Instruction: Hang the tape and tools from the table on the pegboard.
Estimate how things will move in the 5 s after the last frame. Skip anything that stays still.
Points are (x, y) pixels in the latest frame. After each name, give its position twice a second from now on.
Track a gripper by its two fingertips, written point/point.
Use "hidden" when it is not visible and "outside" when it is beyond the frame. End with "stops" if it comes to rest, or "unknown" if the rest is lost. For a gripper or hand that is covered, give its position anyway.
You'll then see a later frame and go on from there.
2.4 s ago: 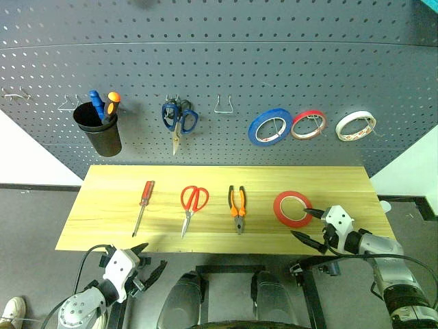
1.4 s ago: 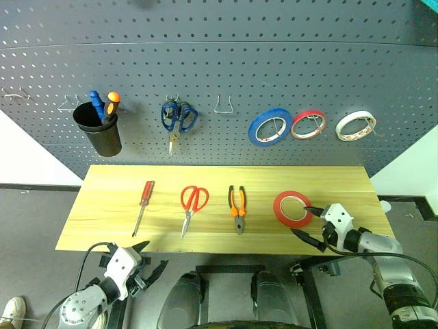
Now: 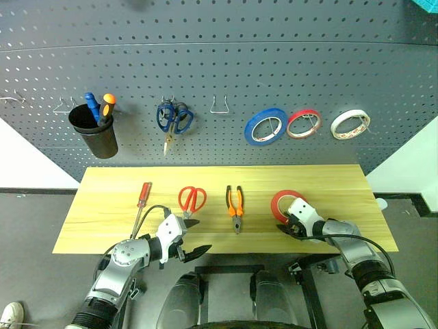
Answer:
large red tape roll: (290, 208) (296, 187) (304, 159) (308, 133) (300, 128) (297, 128) (290, 126) (285, 124) stops
orange and black pliers: (235, 209) (235, 209) (234, 209) (234, 209) (232, 208) (230, 208) (224, 207) (227, 204) (230, 202) (229, 200) (212, 182)
red-handled scissors: (190, 208) (189, 208) (188, 208) (188, 208) (186, 208) (183, 208) (179, 209) (176, 209) stops
red-handled screwdriver: (141, 207) (140, 207) (140, 208) (139, 208) (138, 209) (134, 208) (129, 210) (126, 212) stops
left gripper: (200, 221)/(212, 245) (197, 216)/(210, 239) (194, 209)/(208, 231) (191, 205)/(206, 228) (174, 209)/(188, 230) (153, 204)/(166, 223) (153, 205)/(166, 224) (152, 207)/(166, 226) (154, 206)/(167, 226) (154, 206)/(168, 226) (135, 190)/(154, 208)
right gripper: (285, 212)/(276, 225) (289, 195)/(285, 204) (296, 170)/(293, 180) (303, 146)/(298, 162) (260, 186)/(250, 211) (223, 188)/(221, 211) (218, 187)/(217, 213) (221, 188)/(224, 212) (221, 191)/(224, 209) (220, 192)/(222, 205) (208, 174)/(204, 188)

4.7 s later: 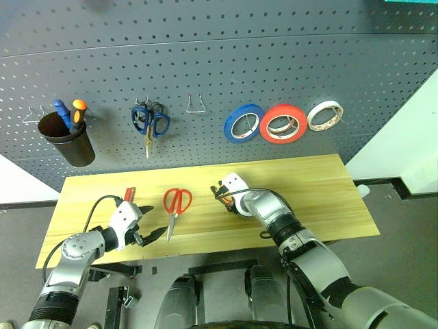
large red tape roll: (284, 124) (284, 124) (289, 118) (293, 111) (294, 111) (296, 112) (298, 112) (294, 113) (294, 114) (292, 118) (292, 118)
orange and black pliers: (229, 199) (201, 171) (186, 102) (181, 38) (186, 50) (193, 66) (201, 82) (197, 84) (198, 86) (198, 90) (199, 90)
red-handled scissors: (175, 210) (175, 210) (174, 206) (172, 202) (173, 201) (175, 200) (177, 199) (175, 201) (175, 202) (176, 204) (164, 199)
red-handled screwdriver: (125, 213) (125, 213) (123, 209) (118, 205) (121, 204) (123, 203) (126, 202) (123, 204) (123, 204) stops
left gripper: (154, 207)/(168, 227) (123, 179)/(145, 195) (119, 171)/(146, 186) (125, 171)/(153, 186) (128, 179)/(155, 191) (132, 190)/(159, 199) (137, 201)/(163, 207) (156, 208)/(175, 208) (163, 211)/(180, 212) (168, 214)/(174, 215) (157, 211)/(162, 212)
right gripper: (220, 192)/(224, 203) (199, 162)/(190, 178) (194, 98)/(180, 117) (192, 38)/(172, 57) (206, 69)/(187, 94) (225, 108)/(207, 141) (244, 147)/(227, 188) (261, 180)/(255, 216) (259, 176)/(253, 210) (259, 175)/(252, 209) (257, 165)/(248, 200)

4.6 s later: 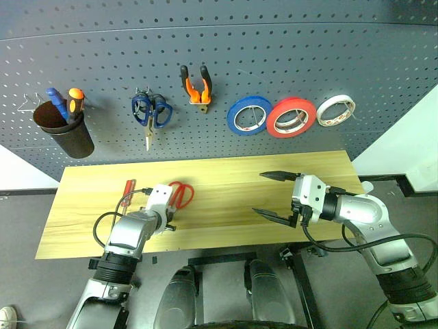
orange and black pliers: (198, 90) (200, 90) (201, 91) (201, 92) (201, 93) (197, 94) (198, 94) (198, 93) (198, 93) (206, 93) (207, 94)
red-handled scissors: (174, 204) (162, 198) (154, 185) (154, 160) (155, 134) (147, 126) (144, 126) (141, 126) (139, 126) (152, 123) (155, 123)
red-handled screwdriver: (125, 206) (126, 206) (127, 207) (126, 207) (126, 207) (124, 210) (123, 209) (123, 209) (98, 180) (40, 102) (31, 68)
left gripper: (167, 214)/(172, 215) (154, 211)/(160, 211) (144, 200)/(152, 201) (137, 178)/(150, 182) (129, 156)/(148, 162) (124, 164)/(142, 170) (121, 178)/(137, 183) (119, 193)/(131, 196) (94, 166)/(101, 169) (28, 75)/(35, 83) (20, 60)/(30, 59)
right gripper: (259, 175)/(252, 209) (256, 163)/(247, 198) (253, 152)/(243, 189) (249, 144)/(238, 183) (245, 135)/(234, 177) (244, 135)/(233, 177) (245, 142)/(235, 182) (247, 149)/(237, 187) (247, 139)/(237, 178) (244, 112)/(235, 156) (246, 115)/(238, 158)

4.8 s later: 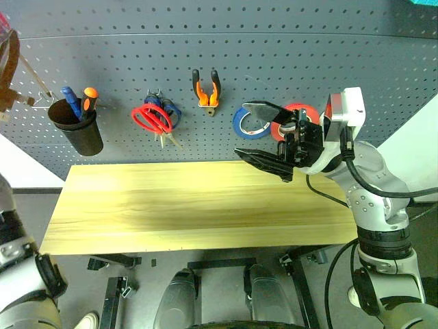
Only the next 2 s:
large red tape roll: (295, 123) (293, 124) (291, 125) (288, 126) (286, 128)
orange and black pliers: (207, 93) (207, 95) (206, 97) (204, 99) (203, 102)
red-handled scissors: (155, 123) (155, 124) (154, 126) (148, 129) (146, 131)
red-handled screwdriver: (22, 58) (46, 83) (70, 107) (82, 124) (84, 127)
left gripper: (7, 33)/(15, 30) (40, 100)/(53, 102) (73, 166)/(92, 174) (96, 219)/(118, 230) (103, 222)/(125, 234)
right gripper: (242, 104)/(234, 149) (253, 130)/(244, 170) (265, 156)/(254, 190) (283, 184)/(271, 211) (303, 195)/(289, 218)

